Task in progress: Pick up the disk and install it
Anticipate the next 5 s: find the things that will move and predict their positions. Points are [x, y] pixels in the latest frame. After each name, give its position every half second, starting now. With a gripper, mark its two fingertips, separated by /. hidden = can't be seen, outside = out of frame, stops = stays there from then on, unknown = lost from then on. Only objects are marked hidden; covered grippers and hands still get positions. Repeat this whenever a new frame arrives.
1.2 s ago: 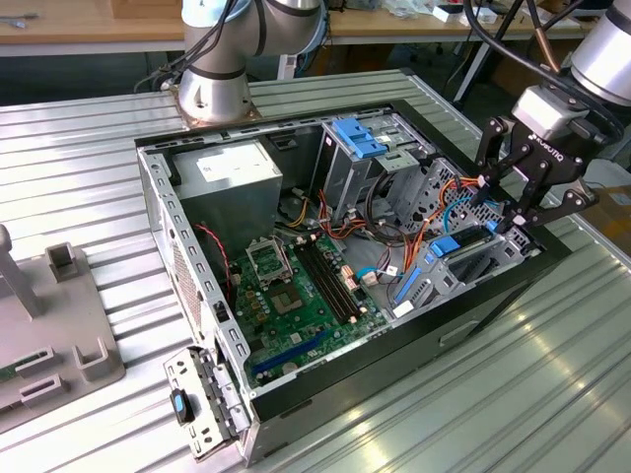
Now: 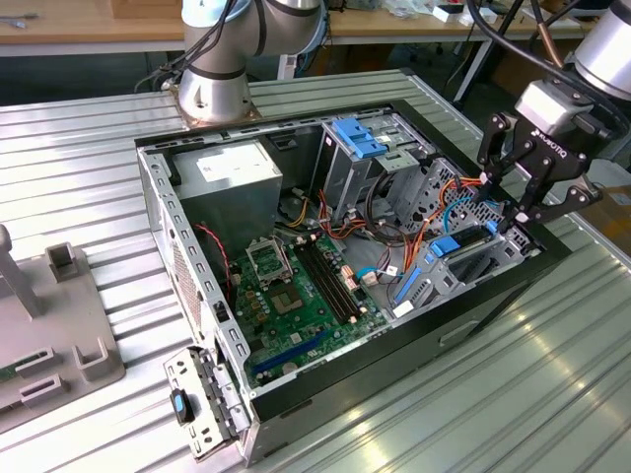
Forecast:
gripper: [483, 199]/[506, 223] [483, 199]/[506, 223] [486, 198]/[509, 222] [489, 197]/[512, 220] [489, 196]/[512, 220] [486, 193]/[509, 217] [485, 190]/[508, 213] [487, 187]/[510, 210] [490, 185]/[513, 207] [493, 182]/[516, 204] [497, 179]/[519, 201]

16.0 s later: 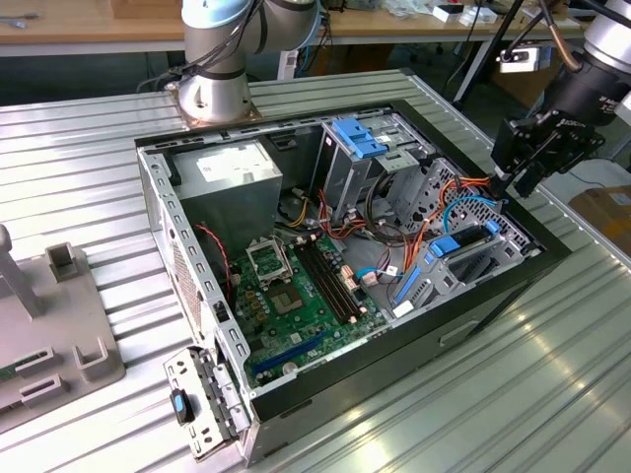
gripper: [497, 189]/[522, 189] [494, 186]/[519, 187] [495, 186]/[520, 186] [495, 186]/[520, 186] [497, 186]/[518, 187] [499, 187]/[515, 187] [500, 187]/[514, 187] [498, 187]/[513, 188] stops

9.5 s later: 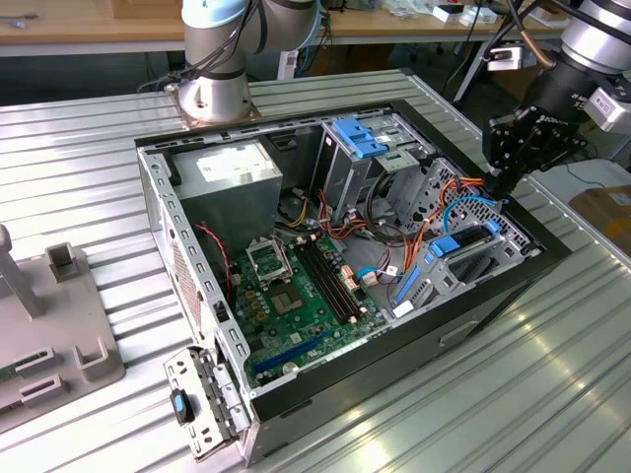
gripper: [490, 184]/[505, 185] [490, 184]/[505, 185] [492, 183]/[507, 185] [492, 183]/[507, 185] [495, 184]/[504, 184] [498, 184]/[502, 184] stops

